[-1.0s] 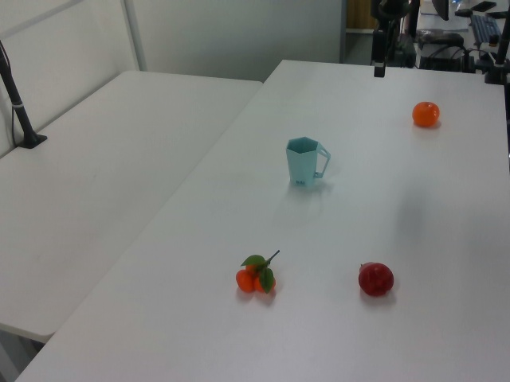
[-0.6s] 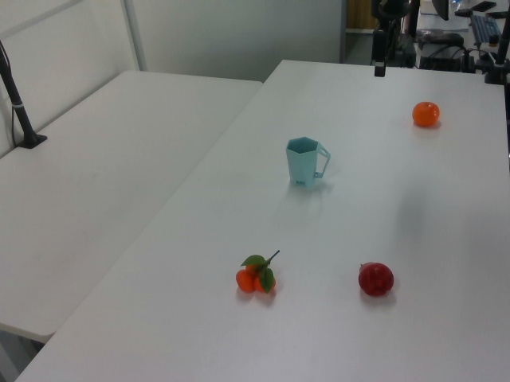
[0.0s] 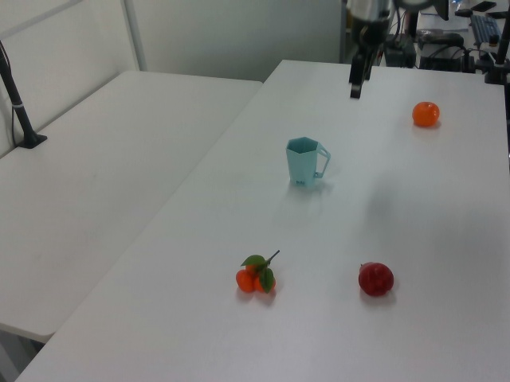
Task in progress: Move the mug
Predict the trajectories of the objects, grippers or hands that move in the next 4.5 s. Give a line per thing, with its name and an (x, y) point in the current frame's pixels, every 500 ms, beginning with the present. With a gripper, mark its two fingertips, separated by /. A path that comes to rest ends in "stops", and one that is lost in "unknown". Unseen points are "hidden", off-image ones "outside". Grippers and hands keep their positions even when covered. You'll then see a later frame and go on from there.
light blue hexagonal mug: (305, 162) (305, 162) (305, 162) (303, 159) (310, 148) (329, 136) (365, 159) (368, 170) (371, 170) (372, 170)
gripper: (364, 81)/(354, 98) (343, 129)/(335, 148) (332, 151)/(326, 165) (326, 159)/(323, 164) (324, 151)/(321, 156) (356, 135)/(353, 140) (389, 160)/(385, 165) (393, 168)/(388, 175) (398, 145)/(386, 165) (381, 80)/(370, 98)

